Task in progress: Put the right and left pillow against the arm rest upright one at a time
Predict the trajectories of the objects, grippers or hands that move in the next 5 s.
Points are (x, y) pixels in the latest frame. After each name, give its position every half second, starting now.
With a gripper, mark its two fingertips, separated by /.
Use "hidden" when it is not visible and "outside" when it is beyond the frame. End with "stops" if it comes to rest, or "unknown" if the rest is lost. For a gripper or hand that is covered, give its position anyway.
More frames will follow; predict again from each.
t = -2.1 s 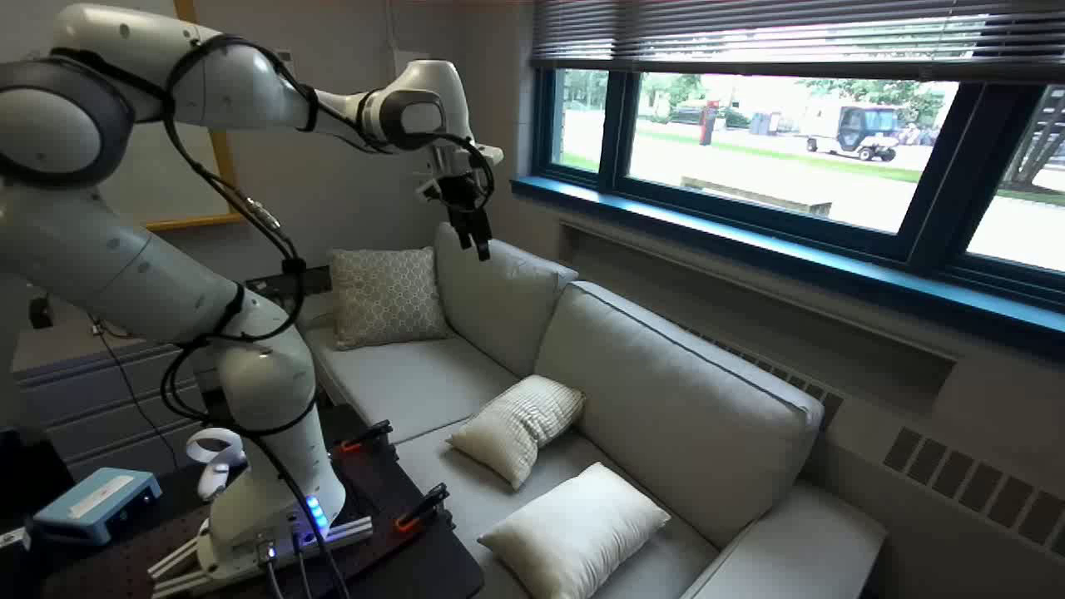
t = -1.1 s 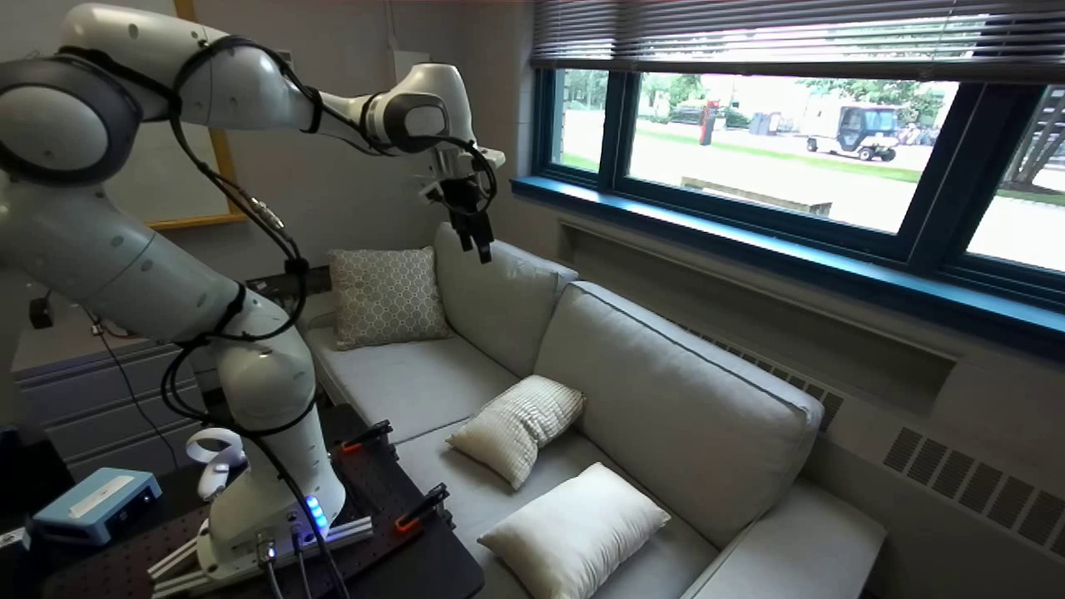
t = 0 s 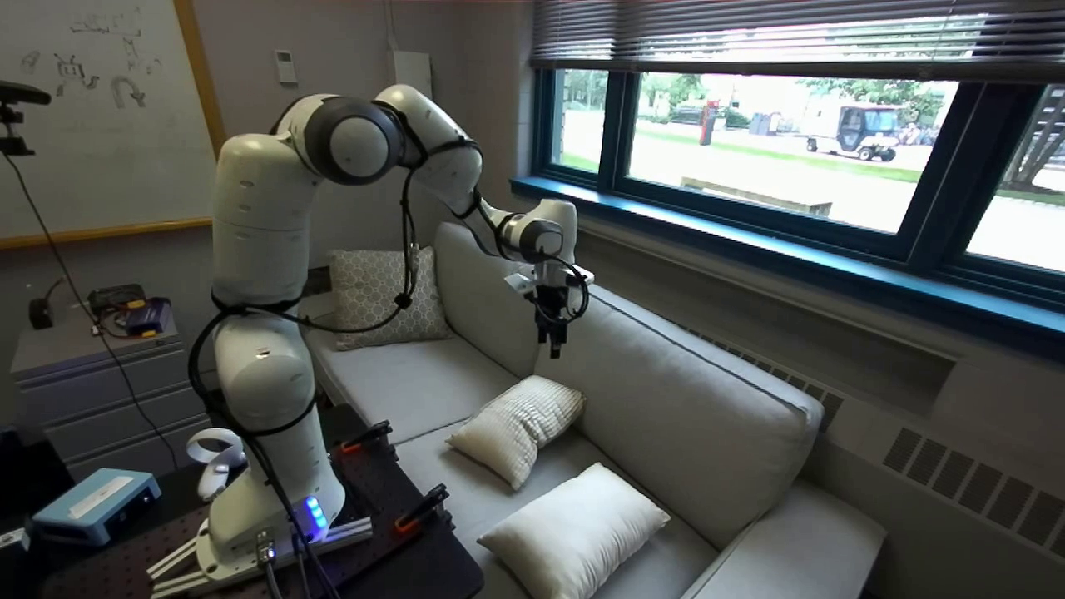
gripper: (556, 357)/(544, 343) (556, 349)/(543, 336) (582, 367)/(569, 355) (573, 389)/(560, 372) (568, 425)/(564, 405) (570, 425)/(567, 406) (562, 425)/(559, 407) (561, 451)/(561, 437) (562, 451)/(563, 437) (555, 472)/(558, 460) (558, 497)/(564, 489)

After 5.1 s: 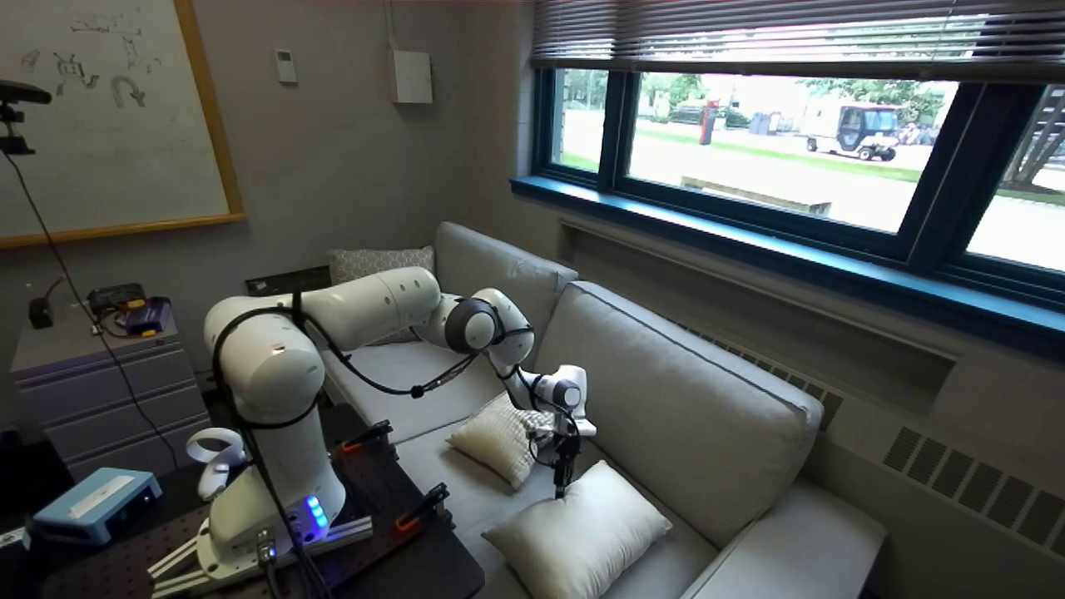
white pillow: (579, 534) (586, 535) (596, 536) (608, 532) (618, 520) (607, 467) (599, 464) (618, 502) (633, 534) (617, 531) (605, 532)
gripper: (561, 499)/(567, 491) (580, 500)/(585, 496) (597, 505)/(600, 504) (625, 518)/(626, 517) (633, 486)/(635, 485) (616, 435)/(617, 433) (608, 444)/(609, 441) (608, 478)/(608, 475) (649, 524)/(649, 522) (632, 513)/(632, 511) (623, 520)/(622, 517)

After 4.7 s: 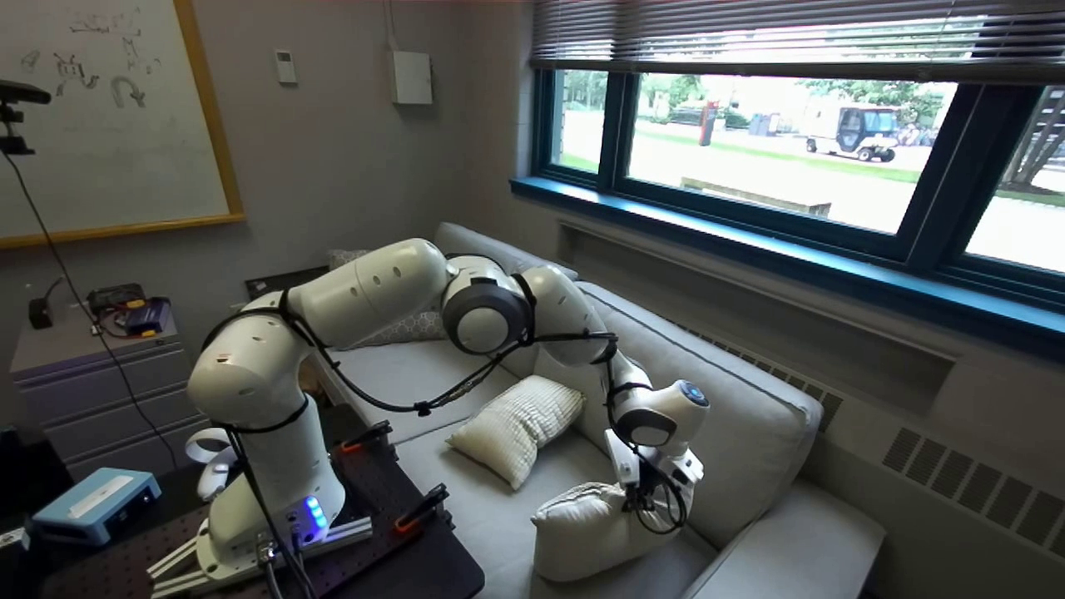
white pillow: (607, 529) (603, 535) (621, 534) (632, 534) (658, 560) (668, 569) (668, 565) (666, 562) stops
gripper: (627, 512)/(626, 509) (625, 532)/(624, 529) (645, 533)/(643, 531) (660, 524)/(659, 522) (700, 565)/(698, 564) (710, 585)/(710, 583) (712, 587)/(709, 572) (718, 578)/(713, 555) (738, 551)/(735, 523) (698, 493)/(690, 464) (631, 462)/(620, 435)

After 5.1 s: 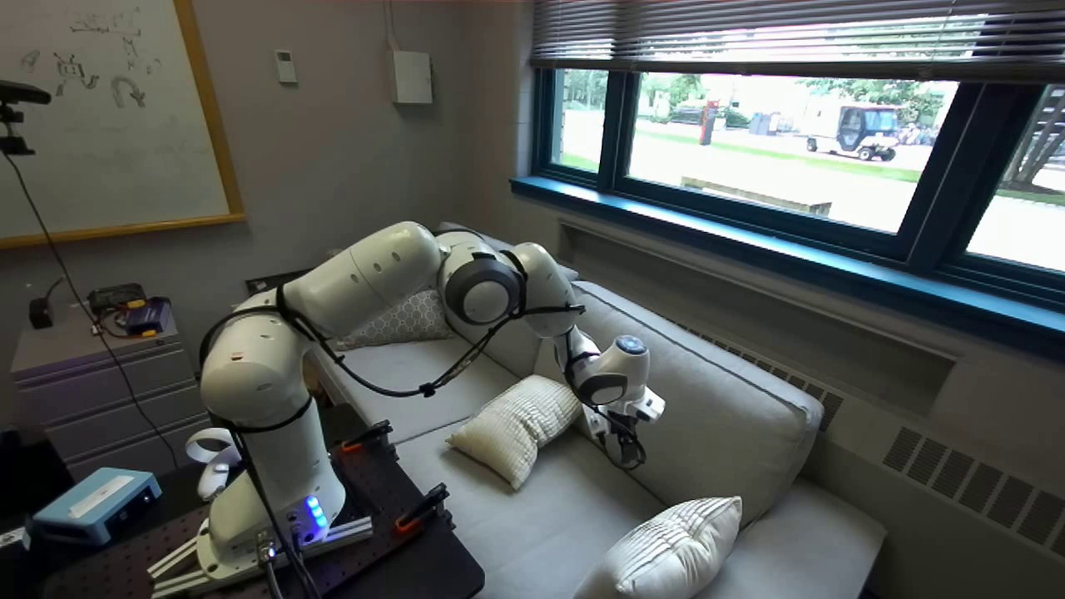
gripper: (626, 462)/(615, 435) (623, 465)/(613, 437) (612, 453)/(601, 428) (581, 447)/(570, 421) (575, 452)/(564, 426) (555, 416)/(551, 389) (541, 389)/(547, 365) (541, 380)/(550, 356) (532, 375)/(543, 353) (535, 396)/(545, 373) (536, 418)/(539, 395)

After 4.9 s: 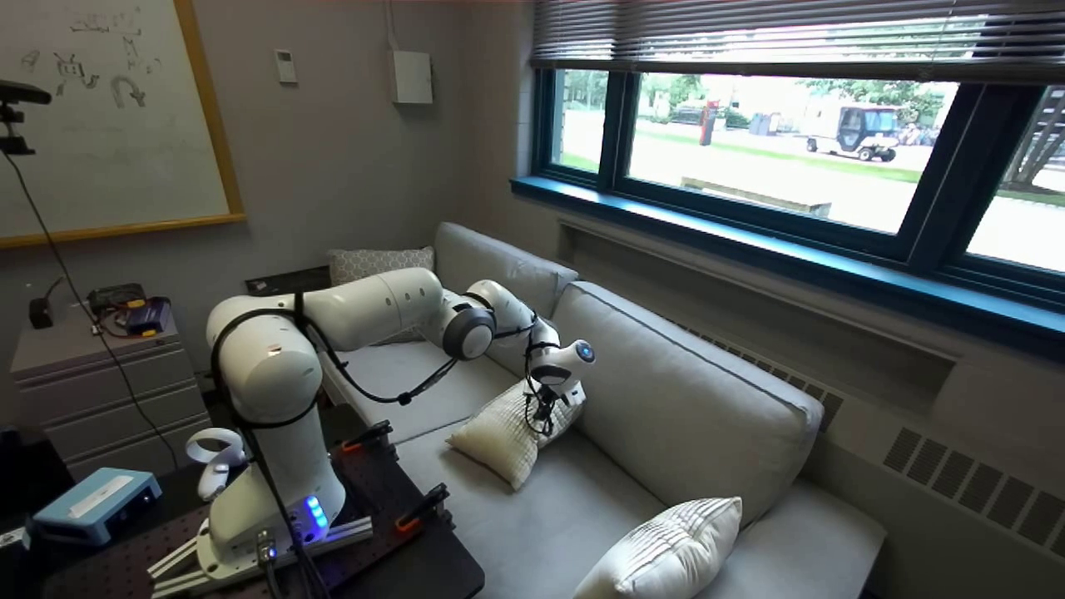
gripper: (536, 415)/(540, 392) (533, 431)/(530, 411) (522, 428)/(520, 416) (520, 422)/(519, 421) (520, 416)/(520, 416) (518, 422)/(516, 411) (524, 433)/(517, 413) (519, 434)/(512, 414) (518, 435)/(514, 419) (530, 425)/(529, 421) (537, 421)/(536, 418)

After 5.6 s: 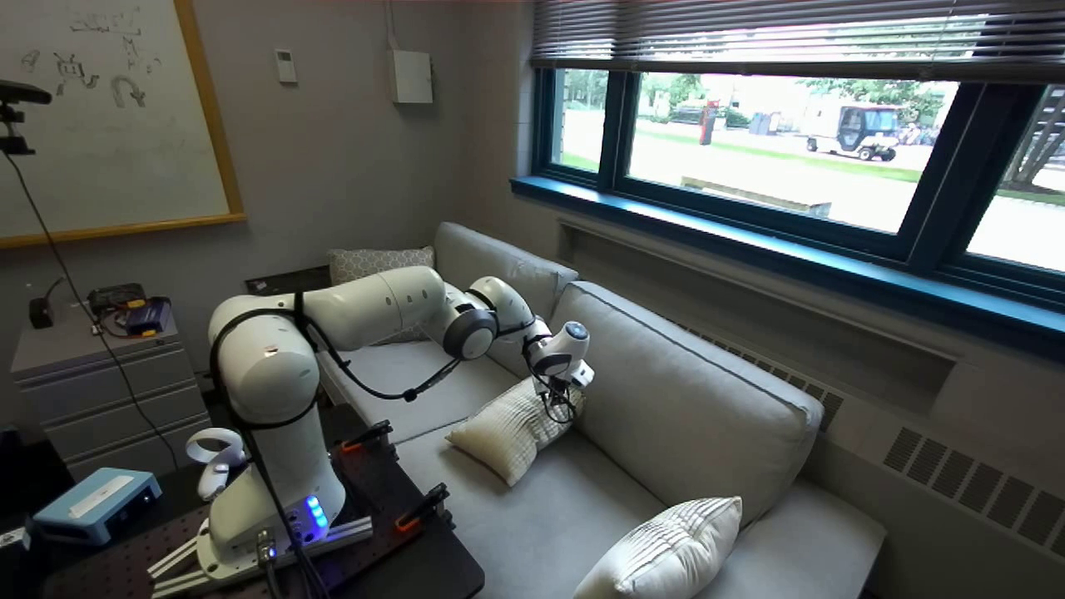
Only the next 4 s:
small cream pillow: (516, 426) (514, 426) (513, 426) (506, 418) (499, 410) stops
gripper: (553, 404)/(552, 396) (560, 406)/(556, 392) (574, 438)/(565, 417) (541, 422)/(533, 399) (519, 406)/(513, 381) (494, 388)/(492, 373) (488, 381)/(488, 380) (486, 387)/(485, 371) (495, 398)/(492, 372)

